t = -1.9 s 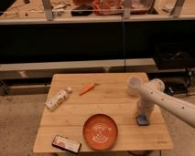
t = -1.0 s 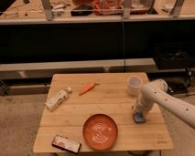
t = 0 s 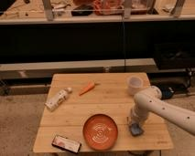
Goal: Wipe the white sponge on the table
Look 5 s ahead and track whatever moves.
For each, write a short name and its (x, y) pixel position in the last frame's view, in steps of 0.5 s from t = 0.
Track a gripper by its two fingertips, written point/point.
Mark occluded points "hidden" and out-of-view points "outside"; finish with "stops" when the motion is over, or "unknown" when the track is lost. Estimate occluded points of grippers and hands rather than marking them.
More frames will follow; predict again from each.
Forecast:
blue-gray sponge: (136, 129) (143, 135) (154, 133) (154, 122) (149, 117) (139, 117) (133, 120) (131, 126) (137, 134) (144, 138) (151, 135)
robot's right gripper: (133, 127)/(132, 126) (141, 133)/(139, 133) (152, 131)/(151, 130) (152, 121)/(151, 120) (148, 115)/(147, 114) (138, 115)/(136, 115) (131, 118)/(130, 118) (128, 124)/(127, 124) (133, 133)/(132, 133) (141, 136)/(140, 135) (149, 134)/(148, 133)

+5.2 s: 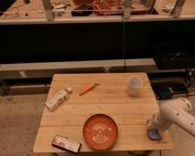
blue-gray sponge: (154, 133) (151, 124) (145, 119) (136, 118) (135, 124) (137, 135) (146, 141) (154, 136) (153, 126) (147, 118) (139, 117)
robot's right gripper: (152, 131)/(151, 130) (151, 122)/(150, 122) (143, 116)/(141, 116) (133, 117)/(132, 117) (130, 122)/(129, 122) (132, 134)/(130, 134) (144, 138)/(142, 138) (153, 135)/(152, 135) (152, 123)/(151, 123) (144, 117)/(142, 116) (138, 115)/(137, 115)

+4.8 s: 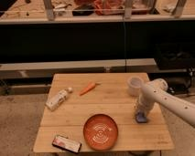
blue-gray sponge: (141, 117) (136, 119) (131, 128) (138, 137) (149, 137) (155, 133) (154, 126) (148, 124) (140, 121) (134, 124) (133, 130)
robot's right gripper: (139, 115)/(137, 115) (133, 118)/(132, 117) (127, 126)/(125, 126) (135, 136)/(134, 136) (147, 138)/(145, 137) (153, 131)/(152, 130) (152, 125)/(150, 124) (147, 122)/(145, 121) (137, 117)/(136, 117) (132, 122)/(131, 122) (129, 127)/(128, 127)

